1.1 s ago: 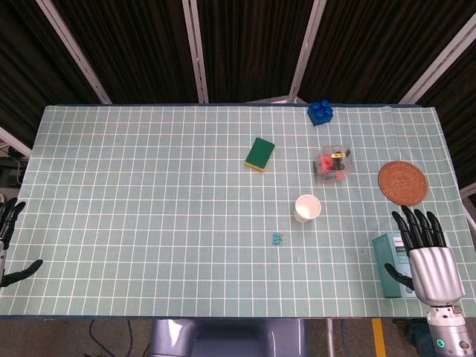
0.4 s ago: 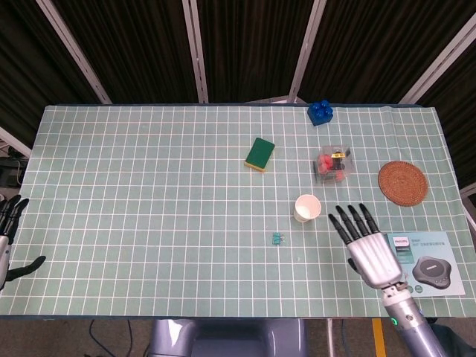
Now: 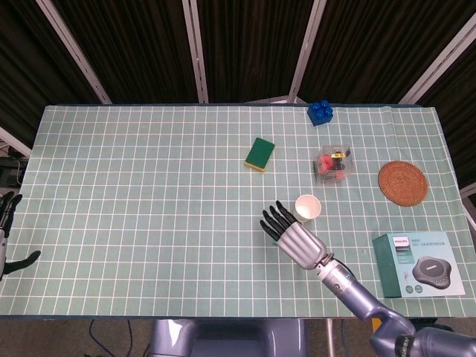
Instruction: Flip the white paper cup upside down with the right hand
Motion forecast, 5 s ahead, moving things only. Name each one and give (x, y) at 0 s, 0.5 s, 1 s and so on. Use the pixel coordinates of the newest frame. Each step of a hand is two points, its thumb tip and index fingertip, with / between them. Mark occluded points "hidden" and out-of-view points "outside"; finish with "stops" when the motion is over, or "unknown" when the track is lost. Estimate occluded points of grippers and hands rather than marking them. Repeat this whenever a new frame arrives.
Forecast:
white paper cup: (306, 208) (306, 208) (310, 208) (314, 204) (305, 203) (295, 207) (288, 213) (289, 217) (291, 216) (288, 216) (277, 220)
right robot hand: (286, 239)/(261, 222) (302, 231)/(266, 211) (329, 223)/(286, 205) (325, 219)/(292, 205) (308, 219)/(285, 200) (296, 224)/(274, 196) (290, 230)/(266, 196) (289, 232)/(260, 205) (291, 233)/(262, 211) (289, 232)/(265, 209) (279, 234)/(259, 208)

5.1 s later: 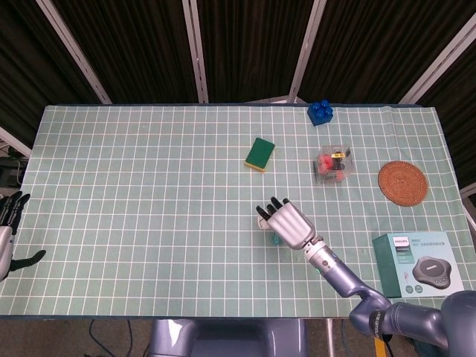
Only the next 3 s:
white paper cup: (275, 220) (267, 227) (269, 229) (275, 229) (279, 235) (279, 240) (279, 240)
right robot hand: (277, 234)/(257, 208) (267, 237)/(253, 211) (267, 239)/(255, 212) (274, 240)/(262, 210) (280, 249)/(268, 214) (288, 251)/(276, 213) (295, 247)/(284, 206)

